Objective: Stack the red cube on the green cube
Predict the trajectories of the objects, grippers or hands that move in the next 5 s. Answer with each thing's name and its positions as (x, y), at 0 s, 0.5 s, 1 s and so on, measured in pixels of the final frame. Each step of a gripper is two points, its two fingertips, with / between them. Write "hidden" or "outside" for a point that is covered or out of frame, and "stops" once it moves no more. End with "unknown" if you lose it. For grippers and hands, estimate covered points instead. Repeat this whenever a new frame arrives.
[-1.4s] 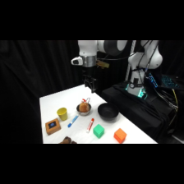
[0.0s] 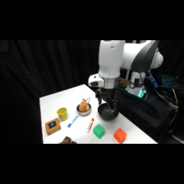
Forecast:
red cube: (120, 136) (120, 136) (120, 136) (120, 136) (120, 136) (120, 136) (120, 135) (121, 134) (120, 128) (114, 122) (106, 118)
gripper: (100, 104)/(110, 112) (106, 114)/(118, 123) (112, 122)/(125, 132) (117, 126)/(130, 137) (117, 129)/(129, 140) (115, 131)/(126, 142) (116, 134)/(122, 141) (117, 133)/(123, 140) (116, 126)/(122, 133) (112, 120)/(118, 127) (103, 116)/(108, 123)

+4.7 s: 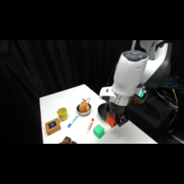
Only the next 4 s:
red cube: (112, 120) (103, 117) (98, 121) (98, 123) (98, 125) stops
gripper: (109, 118)/(114, 125) (100, 116)/(106, 122) (96, 119)/(101, 125) (95, 122)/(99, 128) (96, 124)/(100, 130) (94, 123)/(101, 132) (95, 122)/(103, 132) (95, 119)/(103, 130) (95, 114)/(104, 124)

